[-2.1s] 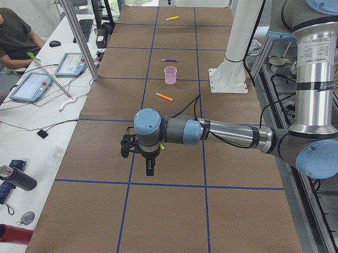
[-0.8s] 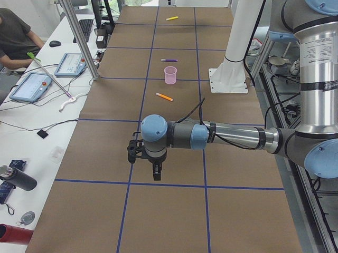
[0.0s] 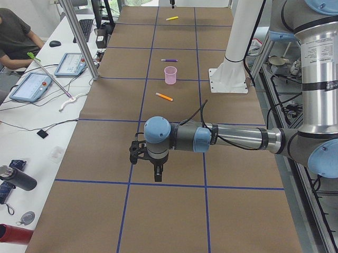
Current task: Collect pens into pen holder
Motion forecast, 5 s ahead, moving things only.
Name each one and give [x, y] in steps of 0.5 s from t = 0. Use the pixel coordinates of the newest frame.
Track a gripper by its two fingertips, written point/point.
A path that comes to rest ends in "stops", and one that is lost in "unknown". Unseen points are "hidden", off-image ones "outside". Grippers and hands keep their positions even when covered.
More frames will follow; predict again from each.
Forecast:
robot's right gripper: [173, 8]/[171, 4] [174, 11]/[171, 7] [173, 15]/[170, 11] [173, 16]/[170, 13] [172, 18]/[170, 14] [172, 19]/[169, 15] [171, 20]/[168, 17] stops

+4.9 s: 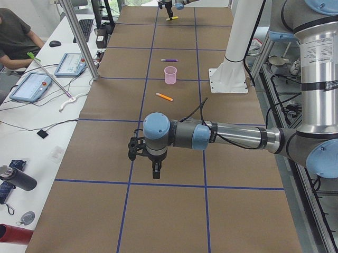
yellow pen: [172, 18] [172, 18] [169, 19] [162, 19] [157, 22] [153, 32] [153, 44] [160, 54] [164, 60] [166, 65] hidden
robot's left gripper: [157, 175]/[158, 156] [157, 174]/[158, 155] [156, 173]/[158, 154] [156, 170]/[158, 151] [151, 162]/[155, 144] [144, 149]/[151, 133] [137, 131]/[144, 116] [134, 121]/[142, 107] [137, 112]/[144, 99] [145, 101]/[151, 89] [156, 97]/[163, 87]
robot's right gripper: [171, 20]/[170, 18] [172, 20]/[171, 19] [170, 19]/[169, 19] [161, 18]/[161, 17] [154, 22]/[154, 22] [148, 30]/[148, 29] [150, 43]/[150, 43] [159, 54]/[159, 53] [160, 60]/[160, 59] [164, 64]/[164, 64] [165, 62]/[165, 59]

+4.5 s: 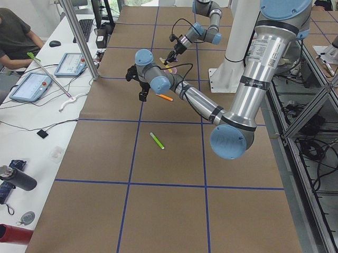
yellow pen: [166, 65] hidden hidden hidden hidden hidden hidden [170, 75] stops
orange pen: [164, 97] [164, 97] [164, 97] [164, 97] [164, 97] [164, 97] [163, 83] [162, 69] [164, 67] [166, 70] [168, 73]
robot's left gripper: [145, 101]/[151, 89] [156, 97]/[163, 87] [157, 95]/[164, 86] [159, 96]/[164, 90] [161, 98]/[165, 93] [163, 98]/[164, 96] [162, 89]/[163, 87] [160, 69]/[161, 68] [163, 59]/[164, 58] [165, 61]/[166, 60] [164, 62]/[166, 61]
robot's right gripper: [164, 64]/[164, 64] [165, 62]/[165, 60] [164, 47]/[164, 45] [160, 32]/[162, 30] [161, 27]/[163, 25] [160, 26]/[163, 24] [160, 25]/[162, 23] [159, 26]/[161, 24] [157, 26]/[160, 24] [156, 27]/[159, 25] [160, 38]/[162, 35]

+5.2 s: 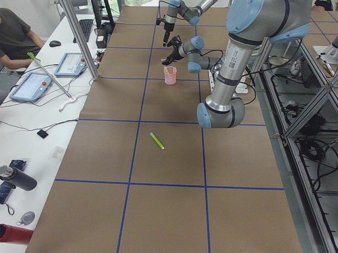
purple pen: [169, 60] hidden hidden hidden hidden hidden hidden hidden hidden hidden [163, 53]
robot's left gripper: [163, 64]/[167, 59] [158, 71]/[164, 62] [157, 73]/[162, 62] [157, 72]/[162, 61] [158, 74]/[163, 63] [158, 74]/[163, 63] [158, 74]/[163, 63] [158, 74]/[163, 63] [159, 76]/[164, 65] [159, 87]/[163, 76] [153, 99]/[159, 88]
robot's right gripper: [163, 45]/[165, 42] [167, 59]/[168, 53] [167, 61]/[168, 56] [167, 60]/[167, 58] [166, 62]/[167, 59] [167, 61]/[167, 60] [167, 61]/[167, 60] [166, 60]/[166, 59] [163, 54]/[163, 53] [159, 48]/[159, 48] [162, 51]/[162, 50]

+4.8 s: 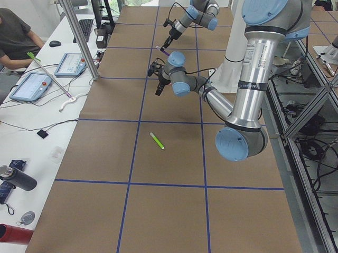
purple pen: [163, 51] [164, 55] [165, 60] [167, 65] [169, 70] [170, 73] stops
robot's left gripper: [157, 94]/[162, 83] [151, 103]/[156, 92] [148, 110]/[154, 99] [146, 116]/[153, 106] [143, 124]/[153, 116] [145, 136]/[157, 130] [147, 140]/[158, 134] [150, 139]/[156, 136] stops
robot's right gripper: [161, 50]/[161, 49] [161, 53]/[162, 52] [161, 59]/[162, 58] [164, 61]/[164, 60] [164, 60]/[165, 56] [161, 51]/[162, 48] [159, 40]/[161, 36] [159, 37]/[161, 33] stops

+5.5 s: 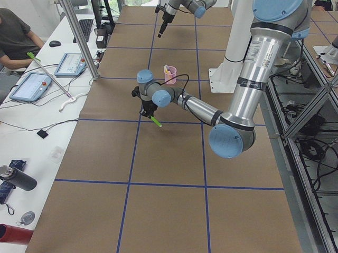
green pen: [154, 120] [158, 97] [161, 73] [164, 61] [166, 62] [168, 63] [170, 67] [172, 73] stops
robot's left gripper: [150, 117]/[152, 115] [152, 84]/[154, 82] [156, 63]/[157, 62] [164, 56]/[165, 55] [168, 59]/[169, 58] [167, 59]/[168, 58] [165, 60]/[170, 56] [162, 68]/[168, 63] [155, 110]/[161, 101] [146, 156]/[153, 145] [146, 166]/[150, 150]
robot's right gripper: [158, 37]/[160, 33] [159, 37]/[161, 32] [158, 38]/[160, 33] [158, 38]/[160, 33] [158, 38]/[160, 33] [158, 38]/[160, 33] [157, 38]/[159, 32] [157, 31]/[158, 25] [157, 15]/[157, 10] [161, 7]/[160, 2] [166, 6]/[165, 2]

